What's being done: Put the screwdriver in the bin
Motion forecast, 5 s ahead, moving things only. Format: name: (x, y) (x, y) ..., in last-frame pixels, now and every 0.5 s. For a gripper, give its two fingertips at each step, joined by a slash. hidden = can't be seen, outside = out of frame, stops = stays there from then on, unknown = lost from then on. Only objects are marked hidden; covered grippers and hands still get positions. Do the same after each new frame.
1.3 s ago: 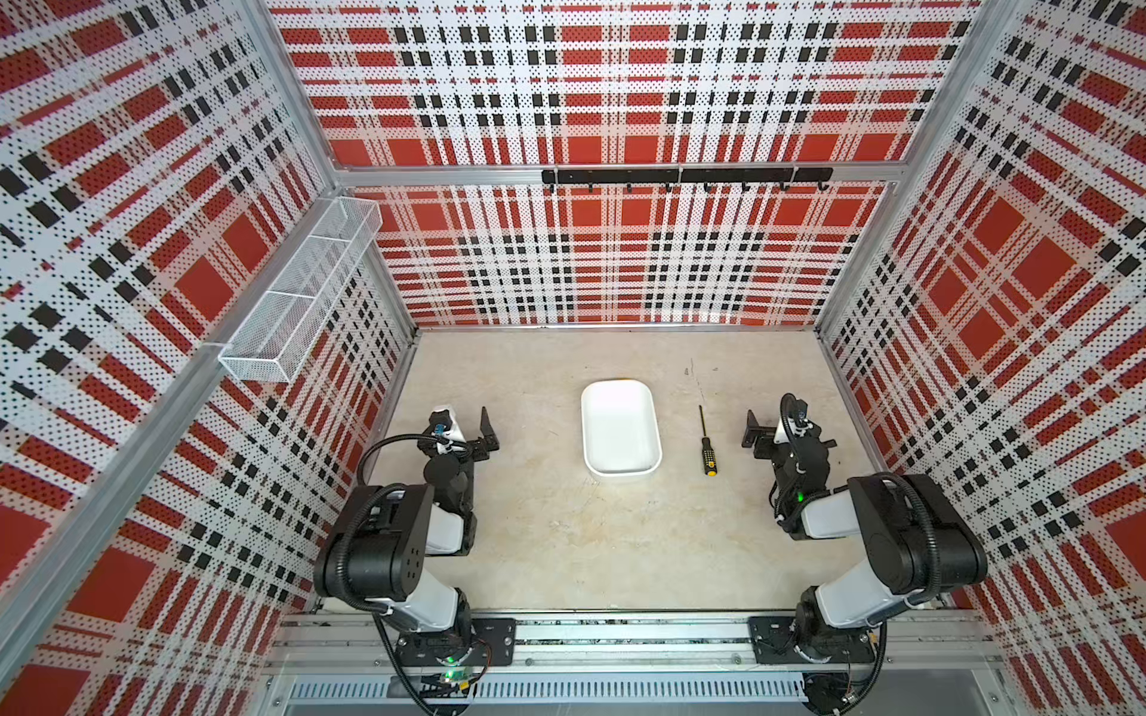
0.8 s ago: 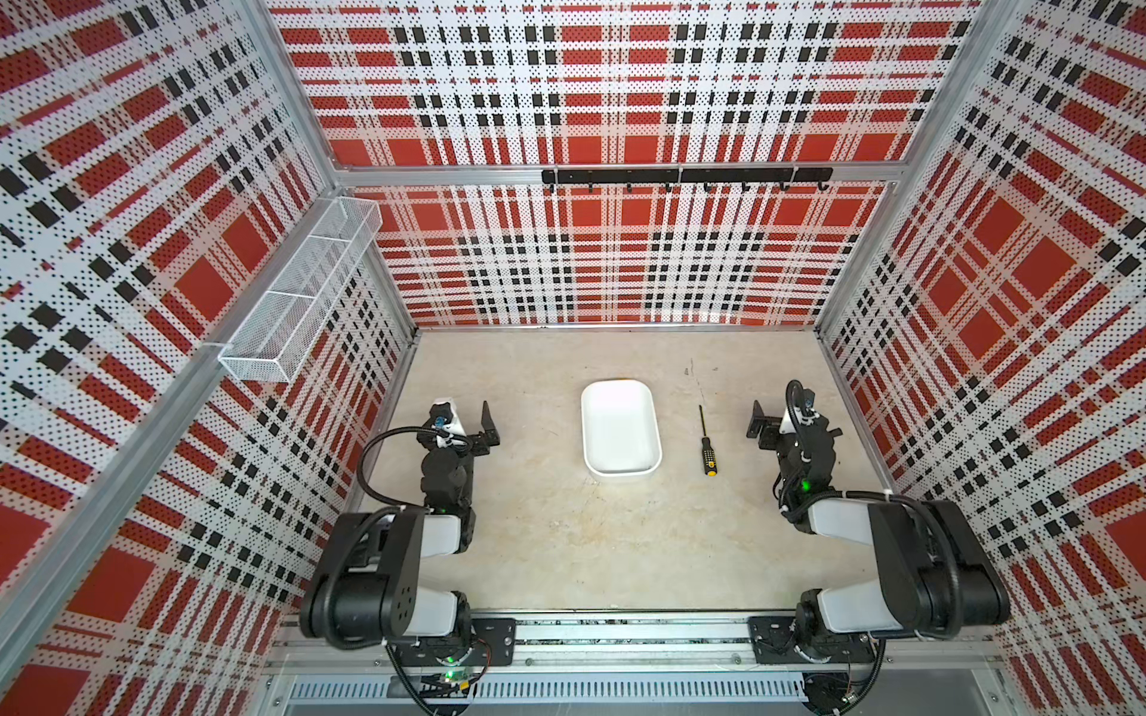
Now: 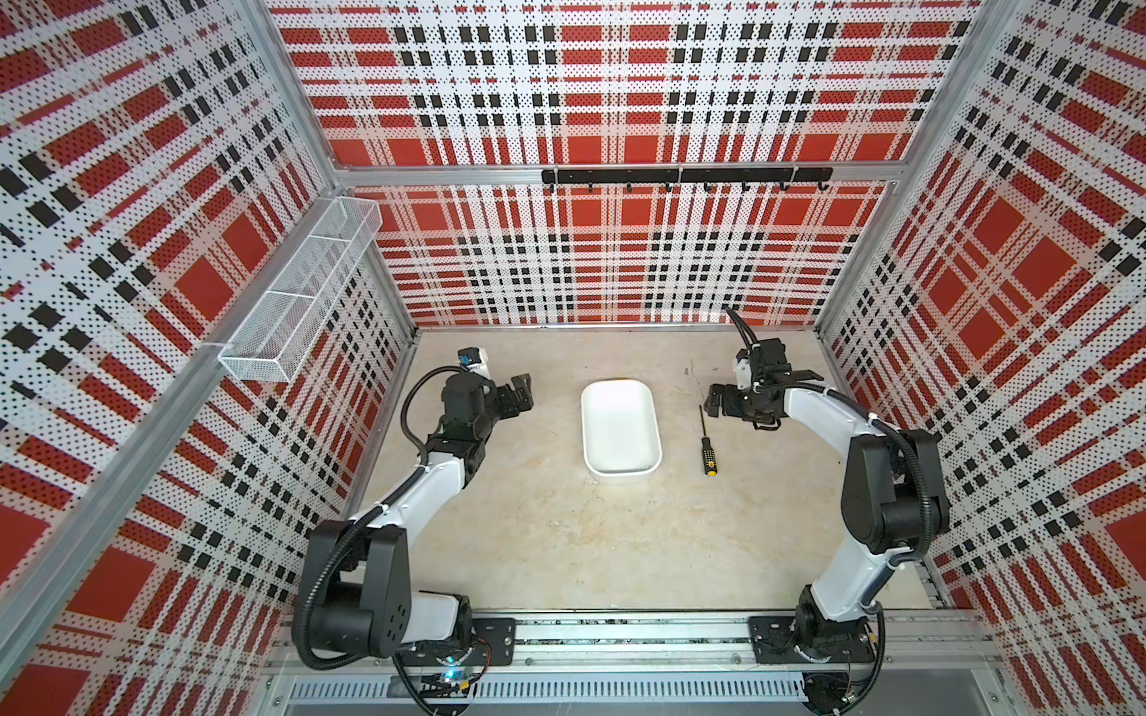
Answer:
black and yellow screwdriver: (707, 444) (707, 444) (707, 444) (707, 444) (705, 444) (698, 434) (683, 410) (665, 393) (640, 410) (625, 425) (625, 434)
left gripper: (530, 385)/(525, 374) (547, 398)/(532, 384) (558, 407)/(539, 392) (565, 412)/(544, 396) (568, 412)/(545, 396) stops
right gripper: (705, 412)/(709, 396) (694, 430)/(701, 415) (689, 441)/(706, 432) (690, 448)/(714, 447) (696, 451)/(713, 451) (694, 445)/(705, 443) (679, 424)/(686, 418) (659, 410)/(665, 400) (634, 424)/(643, 418) (620, 436)/(631, 435) (620, 444)/(632, 444)

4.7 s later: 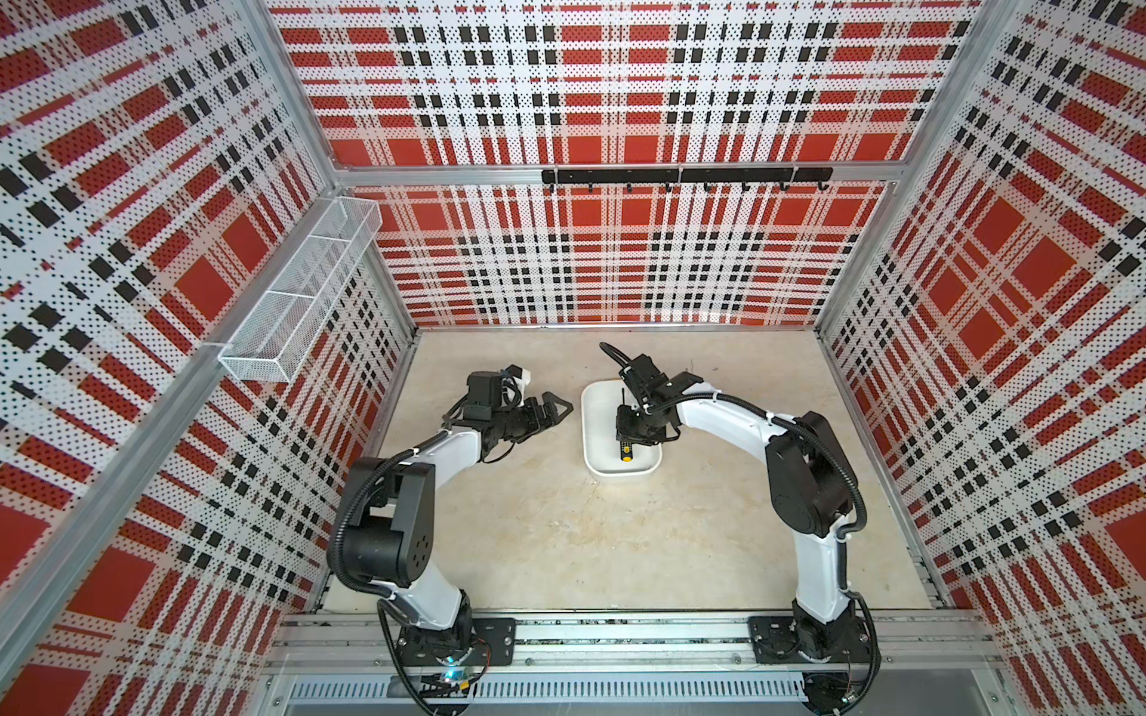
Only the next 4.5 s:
left gripper: (573, 408)/(548, 392) (575, 410)/(548, 394) (577, 410)/(550, 394) (575, 408)/(549, 393) (555, 381)/(533, 375) (494, 384)/(447, 384) (479, 405)/(427, 411) (476, 416)/(426, 423) (479, 413)/(429, 419) (482, 403)/(432, 408)
right gripper: (620, 440)/(632, 440) (619, 447)/(632, 448) (614, 446)/(632, 448) (614, 425)/(628, 421) (670, 412)/(672, 397) (730, 416)/(760, 416) (752, 431)/(793, 433) (754, 419)/(798, 420) (758, 406)/(801, 407) (750, 408)/(795, 408)

